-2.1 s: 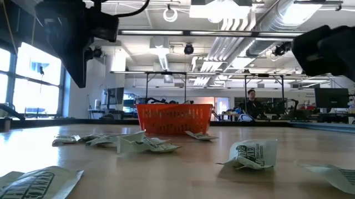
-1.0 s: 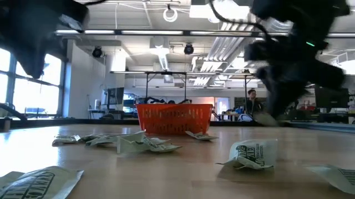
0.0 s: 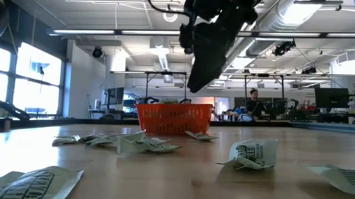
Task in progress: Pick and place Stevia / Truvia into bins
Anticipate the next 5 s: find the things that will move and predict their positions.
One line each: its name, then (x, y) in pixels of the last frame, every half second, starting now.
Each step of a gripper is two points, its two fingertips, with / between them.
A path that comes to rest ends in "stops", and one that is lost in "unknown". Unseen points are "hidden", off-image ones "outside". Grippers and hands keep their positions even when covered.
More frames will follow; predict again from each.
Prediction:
pale green Stevia packet: hidden hidden hidden (67, 107) (147, 89) hidden hidden hidden hidden hidden hidden
pale green Stevia packet: hidden hidden hidden hidden hidden hidden hidden hidden hidden (294, 138) (281, 137)
robot's left gripper: outside outside outside (64, 107)/(64, 107) (157, 81)/(157, 80) (146, 105)/(153, 98) (95, 74)/(97, 68) (76, 87)/(76, 84) (75, 87)/(75, 84) (68, 88)/(67, 88) (60, 87)/(56, 91)
robot's right gripper: (188, 86)/(190, 92) (219, 92)/(218, 90) (221, 92)/(222, 87) (222, 76)/(226, 72) (248, 67)/(252, 64) (251, 68)/(254, 65) (326, 52)/(299, 61) outside outside (291, 143)/(290, 142) (229, 97)/(229, 97)

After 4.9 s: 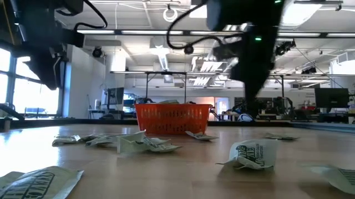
pale green Stevia packet: (281, 137) (281, 137) (281, 137) (273, 130) (236, 98) (198, 66) hidden hidden hidden hidden hidden
robot's left gripper: (60, 86)/(55, 90) (79, 88)/(82, 87) (88, 87)/(92, 83) (88, 87)/(91, 83) (86, 87)/(87, 83) (86, 87)/(88, 82) (77, 98)/(79, 89) (53, 99)/(72, 83) (46, 143)/(82, 133) (31, 145)/(44, 145) (104, 112)/(105, 112)
robot's right gripper: (249, 103)/(249, 103) (233, 95)/(233, 95) (253, 110)/(257, 109) (267, 139)/(273, 131) (274, 157)/(280, 156) (194, 71)/(195, 71) (172, 78)/(179, 81) (220, 90)/(228, 88) (227, 107)/(232, 103) (226, 107)/(231, 103) (232, 76)/(240, 74)

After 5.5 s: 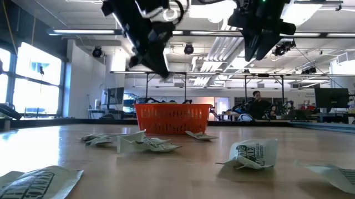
pale green Stevia packet: (202, 136) (202, 136) (202, 136) (201, 136) (201, 136) (200, 136) (207, 112) (198, 93) hidden hidden hidden
robot's left gripper: (167, 78)/(167, 77) (154, 91)/(162, 85) (127, 54)/(133, 49) (104, 48)/(107, 45) (77, 62)/(79, 59) (75, 64)/(77, 62) (78, 63)/(80, 61) (88, 60)/(90, 57) (98, 57)/(101, 52) (96, 89)/(87, 77) (104, 120)/(93, 120)
robot's right gripper: (248, 62)/(258, 61) (247, 67)/(255, 66) (244, 76)/(252, 78) (208, 91)/(219, 96) (205, 128)/(215, 129) (196, 149)/(207, 149) (205, 143)/(205, 143) (191, 76)/(191, 76) (174, 82)/(188, 91) (237, 70)/(251, 82) (286, 58)/(293, 67)

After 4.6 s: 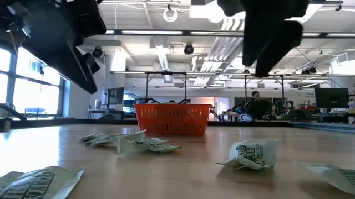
pale green Stevia packet: (97, 138) (97, 138) (97, 138) (97, 138) (96, 139) (99, 138) (103, 137) (93, 134) (154, 67) hidden hidden
robot's left gripper: (95, 93)/(83, 83) (104, 121)/(93, 122) (108, 115)/(99, 117) (101, 117)/(96, 117) (73, 142)/(64, 140) (88, 127)/(65, 128) (126, 125)/(97, 132) (106, 145)/(87, 146) (154, 67)/(152, 66) (167, 97)/(166, 98) (171, 66)/(172, 60)
robot's right gripper: (247, 66)/(258, 79) (289, 59)/(295, 67) (273, 69)/(283, 70) (275, 75)/(284, 70) (273, 74)/(282, 68) (275, 75)/(285, 71) (276, 76)/(287, 72) (275, 76)/(287, 73) (297, 74)/(306, 71) (314, 70)/(323, 72) outside

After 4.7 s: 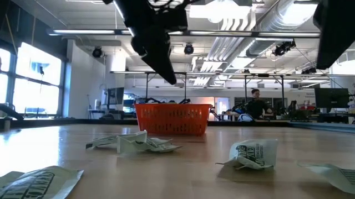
pale green Stevia packet: hidden hidden hidden hidden (257, 139) (257, 139) (257, 139) (258, 138) (259, 138) (261, 137) (207, 93)
robot's left gripper: (175, 83)/(174, 85) (166, 65)/(168, 57) (165, 65)/(167, 59) (162, 67)/(163, 61) (135, 76)/(134, 70) (108, 75)/(105, 73) (79, 76)/(79, 76) (69, 74)/(71, 74) (65, 84)/(66, 87) (46, 111)/(46, 115) (110, 52)/(115, 42)
robot's right gripper: (324, 62)/(322, 70) outside outside outside (262, 130)/(262, 130) (214, 76)/(214, 77) (262, 125)/(258, 121) (262, 139)/(243, 130) (254, 153)/(245, 148) (247, 146)/(247, 146) (192, 69)/(192, 70)

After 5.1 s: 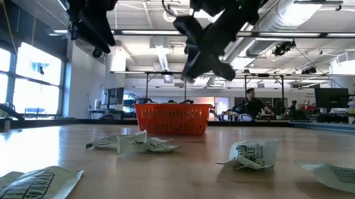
pale green Stevia packet: (115, 140) (115, 140) (115, 140) (115, 140) (113, 140) (112, 138) (146, 114) (171, 98) (172, 102) stops
robot's left gripper: (110, 53)/(115, 45) (105, 68)/(108, 60) (109, 95)/(106, 81) (115, 103)/(104, 91) (120, 142)/(116, 142) (112, 146)/(112, 147) (162, 64)/(162, 64) (171, 83)/(174, 80) (142, 56)/(142, 48) (116, 47)/(114, 34) (119, 47)/(117, 35)
robot's right gripper: (182, 76)/(183, 77) (180, 76)/(192, 86) (248, 72)/(256, 81) (302, 67)/(305, 74) (299, 65)/(301, 71) (291, 65)/(294, 71) (292, 64)/(295, 69) (308, 56)/(309, 63) outside/(350, 82) outside outside/(336, 188)

